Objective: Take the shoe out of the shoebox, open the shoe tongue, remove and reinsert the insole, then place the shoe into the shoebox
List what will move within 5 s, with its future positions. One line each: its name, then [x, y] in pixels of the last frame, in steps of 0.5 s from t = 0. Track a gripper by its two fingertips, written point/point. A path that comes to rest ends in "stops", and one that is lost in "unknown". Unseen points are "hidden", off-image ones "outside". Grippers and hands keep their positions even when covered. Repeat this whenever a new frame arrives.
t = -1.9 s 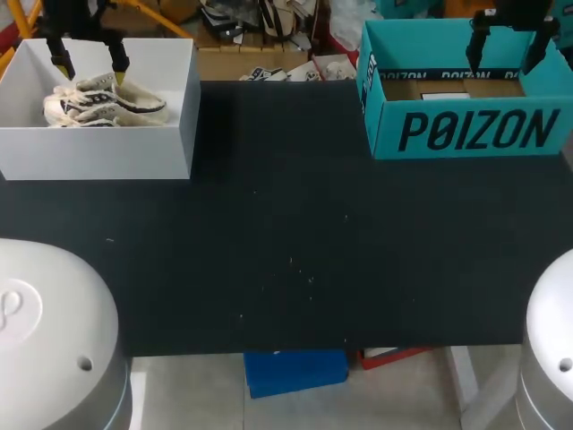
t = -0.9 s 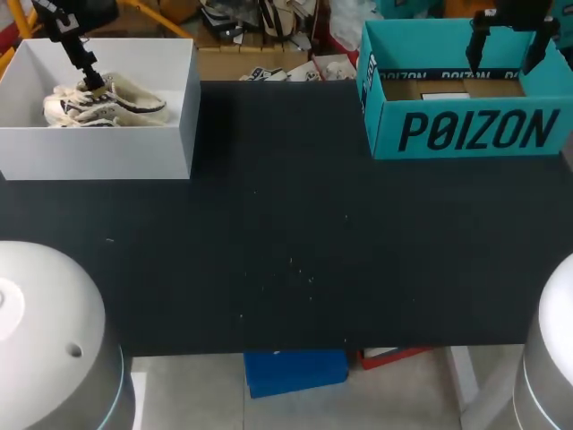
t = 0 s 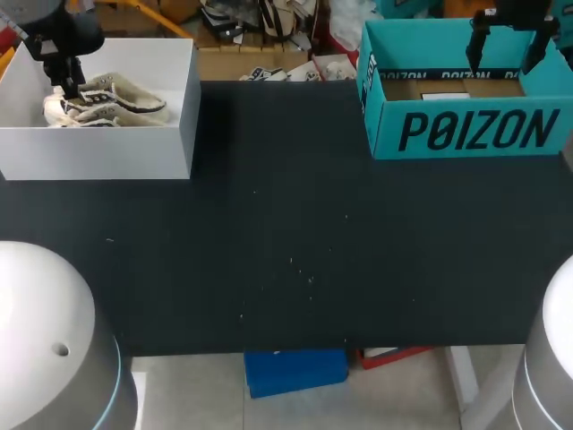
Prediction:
black and white canvas shoe: [101, 139] [101, 139] [101, 139] [101, 138] [101, 134] [101, 131] [102, 97] [112, 80] [148, 104] [196, 162] [240, 212]
robot's left gripper: [82, 84]/[82, 102] [93, 92]/[93, 105] [105, 101]/[105, 112] [109, 114]/[108, 123] [111, 123]/[111, 130] [111, 120]/[111, 121] [104, 87]/[104, 87] [113, 61]/[113, 61] [152, 87]/[152, 87] [211, 158]/[211, 159] [246, 188]/[245, 189]

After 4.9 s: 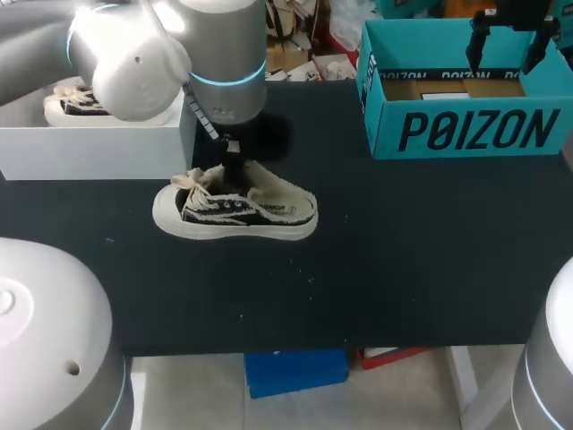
black and white canvas shoe: [235, 208] [259, 225] [271, 236] stops
robot's left gripper: [240, 184]/[239, 186] [266, 207]/[266, 208] [276, 218]/[276, 219] [282, 206]/[280, 225] [265, 182]/[261, 217] [212, 178]/[205, 214] [177, 183]/[169, 220] stops
robot's right gripper: [475, 73]/[520, 73] [475, 73]/[520, 73] [475, 73]/[520, 73] [475, 73]/[520, 73] [475, 73]/[520, 73] [475, 73]/[520, 73] [475, 73]/[520, 73] [475, 73]/[520, 73] [475, 73]/[520, 73] [436, 99]/[476, 83] [445, 114]/[469, 82]

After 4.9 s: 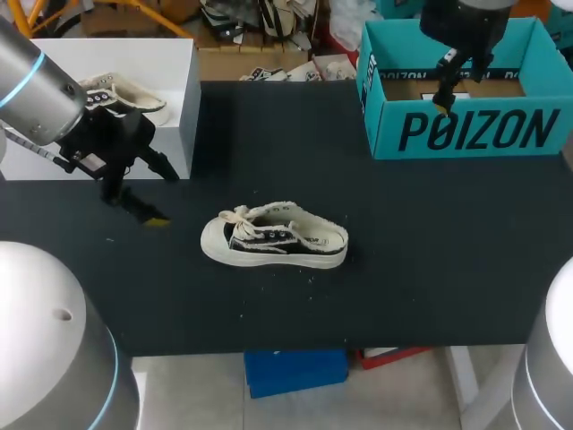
robot's right gripper: [443, 112]/[471, 83] [432, 126]/[451, 94] [407, 160]/[418, 124] [394, 170]/[400, 134] [383, 192]/[387, 153] [372, 205]/[374, 166] [354, 226]/[355, 186] [351, 223]/[353, 183] [338, 241]/[340, 202] [332, 250]/[336, 211] [326, 256]/[330, 218]

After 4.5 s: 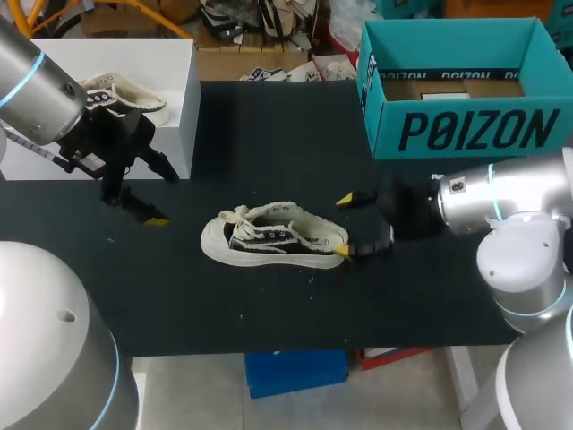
robot's left gripper: [175, 185]/[167, 222] [175, 185]/[167, 222] [175, 185]/[167, 222] [175, 185]/[167, 222] [175, 185]/[167, 222] [175, 185]/[167, 222] [175, 185]/[167, 222] [175, 185]/[167, 222] [182, 191]/[188, 222] [180, 192]/[193, 222] [189, 209]/[221, 223]
robot's right gripper: [332, 250]/[336, 211] [326, 256]/[330, 218] [324, 260]/[328, 223] [321, 261]/[325, 226] [321, 263]/[325, 229] [320, 265]/[323, 231] stops

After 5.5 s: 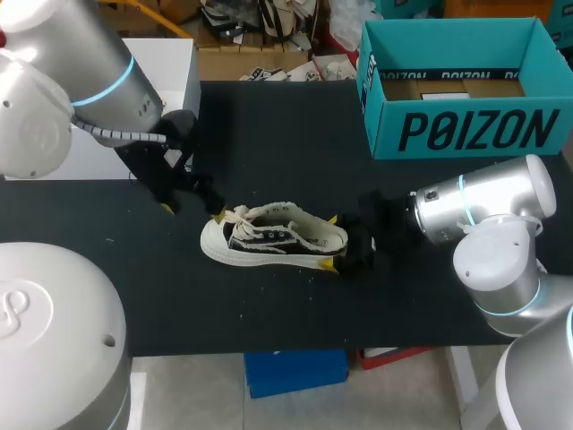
robot's left gripper: [185, 211]/[223, 218] [214, 205]/[261, 214] [243, 211]/[289, 223] [255, 216]/[299, 231] [258, 219]/[301, 236] [261, 222]/[291, 235] [279, 226]/[280, 227] [282, 217]/[283, 218] [266, 202]/[267, 202] [238, 202]/[239, 202] [222, 208]/[223, 208]

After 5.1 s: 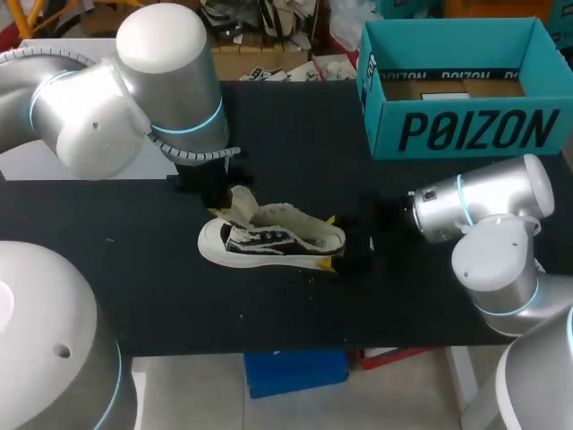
robot's left gripper: [220, 211]/[221, 211] [215, 219]/[216, 219] [211, 228]/[212, 228] [213, 208]/[243, 216] [227, 185]/[251, 205] [257, 193]/[259, 197] [263, 192]/[263, 192] [266, 194]/[266, 194] [270, 205]/[270, 205] [277, 214]/[277, 214] [281, 229]/[281, 229]

